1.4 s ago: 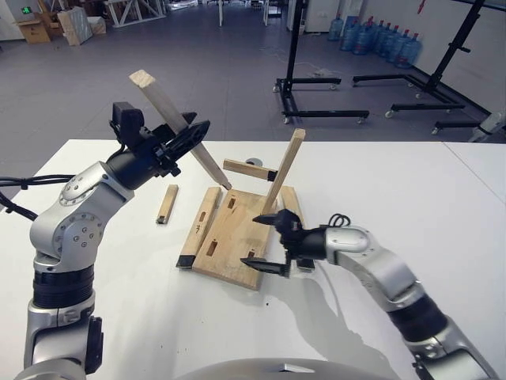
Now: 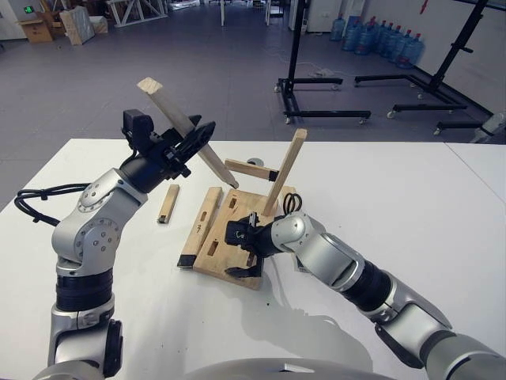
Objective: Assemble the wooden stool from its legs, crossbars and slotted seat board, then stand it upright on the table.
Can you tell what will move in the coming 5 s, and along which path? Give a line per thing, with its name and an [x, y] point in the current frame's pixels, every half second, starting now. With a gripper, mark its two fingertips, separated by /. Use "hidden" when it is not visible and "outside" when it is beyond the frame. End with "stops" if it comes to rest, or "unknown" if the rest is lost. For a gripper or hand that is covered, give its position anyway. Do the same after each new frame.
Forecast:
slotted wooden seat board: [236, 237] [247, 238] [258, 239] [269, 239] stops
plain wooden leg: [190, 135] [193, 141] [197, 147] [201, 153] [202, 156] [202, 159] [206, 171] [211, 170] [211, 171] [214, 173] [215, 173]
wooden leg marked 4: [298, 227] [301, 227] [304, 226] [307, 226] stops
left gripper: [215, 122]/[201, 116] [218, 128]/[205, 122] [222, 135]/[208, 128] [225, 141]/[212, 135] [221, 142]/[210, 137] [217, 143]/[209, 140] [218, 155]/[212, 153] [225, 158]/[219, 153] [226, 159]/[220, 154] [228, 161]/[222, 156] [229, 162]/[223, 156]
right gripper: [225, 271]/[233, 227] [244, 271]/[248, 227] [263, 271]/[262, 227] [282, 272]/[277, 227] [275, 254]/[276, 212] [269, 237]/[275, 198] [263, 240]/[272, 202] [259, 243]/[269, 205] [254, 249]/[264, 209] [251, 252]/[262, 211] [251, 252]/[261, 211]

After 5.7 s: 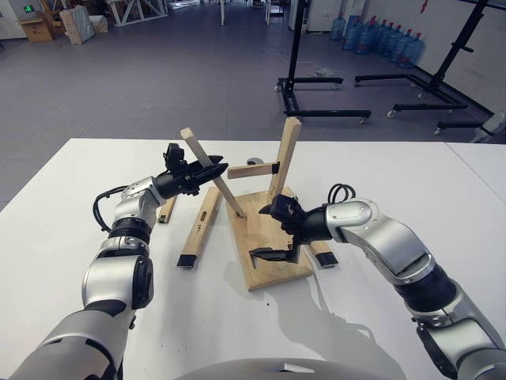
plain wooden leg: [213, 173] [212, 174] [211, 174] [210, 173] [211, 173] [212, 174] [212, 175] [217, 173] [224, 171] stops
left gripper: [229, 164]/[223, 157] [228, 167]/[223, 159] [227, 168]/[223, 159] [227, 167]/[222, 158] [228, 167]/[223, 158] [229, 170]/[225, 160] [230, 173]/[226, 162] [235, 173]/[230, 162] [241, 171]/[236, 161] stops
right gripper: [249, 252]/[259, 211] [248, 253]/[258, 213] [248, 253]/[258, 213] [247, 253]/[257, 212] [247, 253]/[257, 213] [245, 254]/[254, 214] [243, 254]/[253, 214] [241, 253]/[252, 213] [240, 252]/[251, 211] [247, 119]/[280, 72] [244, 132]/[267, 91]

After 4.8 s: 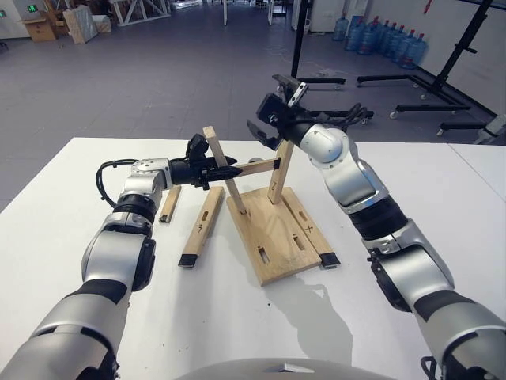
short wooden crossbar with black tape: [170, 203] [170, 203] [172, 204] [173, 205] [172, 205] [169, 205] [167, 205] [168, 205] [170, 204] [151, 169] [173, 117]
left gripper: [243, 169]/[238, 161] [244, 171]/[239, 162] [247, 173]/[242, 163] [250, 176]/[244, 166] [235, 184]/[223, 176] [207, 195]/[186, 190] [179, 207]/[150, 203] [173, 209]/[150, 206] [174, 208]/[160, 206] [156, 174]/[142, 173] [177, 127]/[161, 123]
right gripper: [247, 120]/[273, 76] [240, 150]/[259, 113] [243, 149]/[267, 116] [248, 156]/[266, 115] [277, 124]/[299, 90] [323, 68]/[355, 49] [368, 11]/[412, 8] [366, 10]/[411, 12] [351, 22]/[397, 27] [336, 45]/[378, 53] [298, 54]/[322, 76]

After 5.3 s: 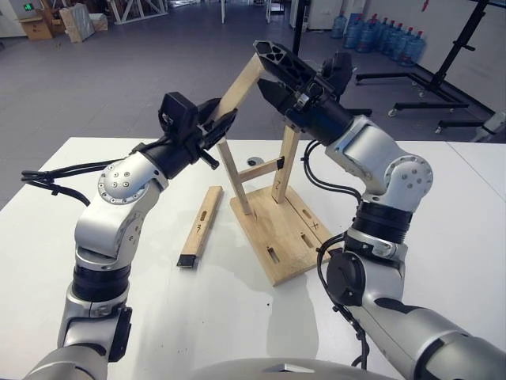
short wooden crossbar with black tape: [236, 94] [243, 100] [248, 105] [264, 109] [336, 126] [350, 166] [319, 184] [318, 188] [319, 192] [319, 192] [314, 194]
left gripper: [237, 109]/[222, 98] [244, 114]/[230, 103] [250, 118]/[236, 108] [235, 105]/[217, 97] [156, 29]/[122, 37] [127, 77]/[95, 92] [137, 90]/[104, 102] [139, 91]/[106, 103] stops
right gripper: [255, 42]/[259, 80] [251, 53]/[254, 78] [249, 62]/[252, 76] [269, 74]/[273, 81] [344, 103]/[351, 99] [348, 141]/[356, 141] [315, 161]/[323, 162] [314, 165]/[322, 166] [315, 170]/[322, 170] [313, 171]/[320, 170] [307, 175]/[314, 173]

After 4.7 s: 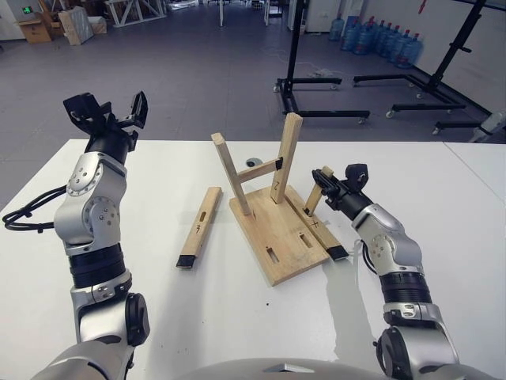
left gripper: [142, 91]/[110, 102] [142, 92]/[109, 102] [145, 97]/[111, 107] [145, 97]/[111, 107] [145, 97]/[111, 107] [141, 103]/[108, 113] [137, 109]/[105, 119] [137, 116]/[107, 126] [156, 129]/[125, 137] [174, 141]/[144, 147] [183, 146]/[154, 151]
right gripper: [312, 171]/[319, 169] [303, 178]/[310, 176] [304, 196]/[323, 195] [315, 143]/[340, 142] [325, 89]/[357, 89] [330, 126]/[357, 123] [335, 164]/[357, 158] [337, 196]/[355, 188] [327, 213]/[348, 200] [318, 229]/[341, 213] [315, 236]/[335, 221]

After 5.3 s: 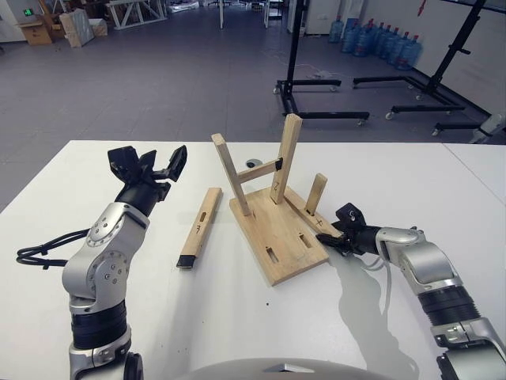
slotted wooden seat board: [277, 234] [277, 234] [277, 234] [277, 234] [277, 234] [277, 234] [277, 234] [276, 234] [269, 234] [260, 234] [255, 234]
plain wooden leg: [231, 174] [230, 174] [230, 174] [230, 174] [230, 174] [230, 174] [230, 175] [229, 176] [226, 173] [222, 170] [219, 168]
short wooden crossbar with black tape: [259, 171] [258, 170] [258, 170] [259, 170] [259, 170] [259, 170] [258, 171] [256, 172] [254, 171] [251, 171] [249, 170]
short wooden crossbar with black tape: [315, 194] [391, 124] [378, 92] [330, 112] [316, 124] [310, 132] [299, 146] [285, 166] [276, 176] [268, 184] [263, 189]
wooden leg marked 4: [317, 222] [353, 154] [311, 131] [266, 151] [258, 160] [257, 166] [251, 175] [243, 186] [233, 190] [222, 193] [216, 194]
left gripper: [185, 146]/[156, 150] [177, 121]/[162, 124] [218, 120]/[209, 111] [248, 115]/[240, 97] [250, 113]/[245, 97] [248, 113]/[247, 100] [245, 122]/[249, 116] [241, 138]/[252, 141] [236, 144]/[246, 153] [230, 149]/[237, 161] [227, 151]/[232, 165]
right gripper: [316, 236]/[332, 224] [357, 180]/[376, 173] [335, 178]/[348, 165] [296, 200]/[306, 183] [284, 208]/[294, 190] [278, 213]/[288, 193] [288, 223]/[300, 199] [310, 236]/[324, 205] [314, 238]/[330, 207] stops

